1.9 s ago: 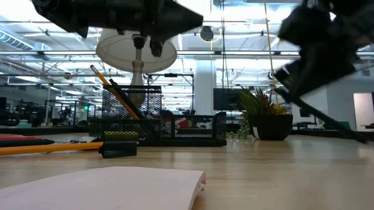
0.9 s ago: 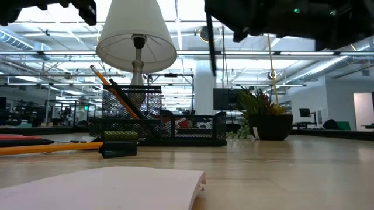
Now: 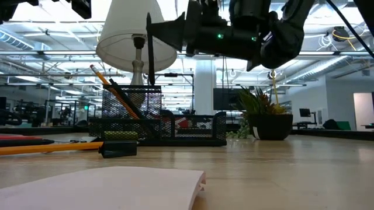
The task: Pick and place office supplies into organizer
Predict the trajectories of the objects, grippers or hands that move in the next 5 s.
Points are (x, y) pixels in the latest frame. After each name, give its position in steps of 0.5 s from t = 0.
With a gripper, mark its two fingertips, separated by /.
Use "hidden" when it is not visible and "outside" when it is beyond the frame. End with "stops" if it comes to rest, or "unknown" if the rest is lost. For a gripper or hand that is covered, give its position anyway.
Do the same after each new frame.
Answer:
black pen: (150, 49) (151, 50) (134, 107) stops
pink sticky note pad: (108, 191) (108, 191) (108, 191) (108, 191) (108, 191) (108, 191) (108, 191) (108, 191) (108, 191) (106, 192) (95, 194)
robot's right gripper: (147, 27)/(147, 28) (146, 24)/(147, 27) (145, 26)/(146, 32) (147, 24)/(144, 31) (188, 68)/(184, 81) (231, 60)/(231, 89) (252, 115)/(259, 140) (232, 92)/(240, 115) (161, 128)/(192, 169) (172, 149)/(210, 187) (159, 157)/(197, 199)

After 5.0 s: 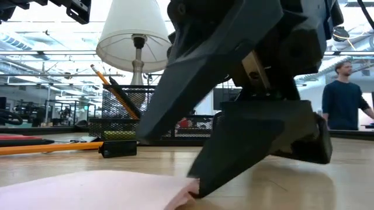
pink sticky note pad: (95, 194) (53, 199) (20, 202) stops
robot's right gripper: (159, 157)/(197, 199) (119, 191)/outside (74, 124)/(74, 125) outside (265, 12)/(265, 12) (282, 24)/(282, 24) (284, 31)/(284, 31) (273, 42)/(273, 42) stops

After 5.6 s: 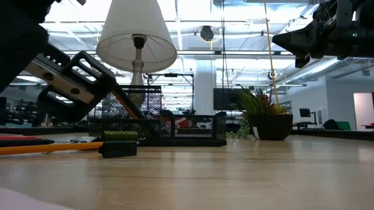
pink sticky note pad: (20, 202) (10, 207) (81, 198) (165, 181) (183, 167) (181, 163) (181, 163) (181, 163) (181, 163) (181, 163) (184, 167)
robot's left gripper: outside outside (29, 209)/(24, 209) (141, 178)/(139, 179) (170, 110)/(168, 108) (151, 74)/(129, 61) (150, 91)/(125, 98) (163, 85)/(140, 81) (193, 97)/(159, 70) (195, 156)/(170, 162) (185, 178)/(154, 208)

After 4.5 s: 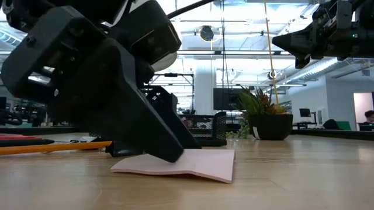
pink sticky note pad: (181, 163) (184, 167) (188, 169) (182, 172) (184, 134) (196, 91) (199, 85) (193, 104) (190, 121) (191, 129) (191, 137)
robot's left gripper: (195, 156)/(170, 162) (185, 178)/(154, 208) (179, 185)/(170, 194) (187, 170)/(187, 170) (191, 77)/(191, 77) (198, 58)/(198, 58) (199, 65)/(199, 65) (194, 78)/(194, 78) (194, 83)/(197, 82) (191, 70)/(191, 67) (111, 77)/(98, 70)

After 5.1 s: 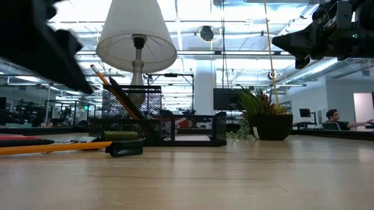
yellow pencil: (54, 148) (54, 148) (54, 148) (55, 147) (56, 147) (57, 146) (61, 107) (73, 61) (102, 28) (137, 34) (149, 51)
robot's left gripper: (93, 92)/(80, 88) (120, 107)/(119, 105) (131, 121)/(132, 121) (132, 141)/(133, 144) (132, 147)/(133, 147) (132, 146)/(133, 147) (135, 119)/(135, 119) (144, 26)/(143, 25) outside outside (177, 8)/(177, 8)

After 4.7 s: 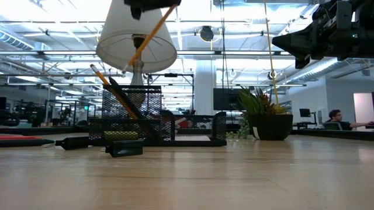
yellow pencil: (150, 37) (149, 61) (147, 85) (146, 100) stops
robot's left gripper: outside (170, 17)/(170, 15) (160, 24)/(160, 20) (159, 15)/(158, 10) (144, 5)/outside outside (91, 48)/(55, 19) (66, 80)/(63, 70) (36, 134)/(41, 138) (34, 144)/(35, 151) (32, 148)/(33, 150)

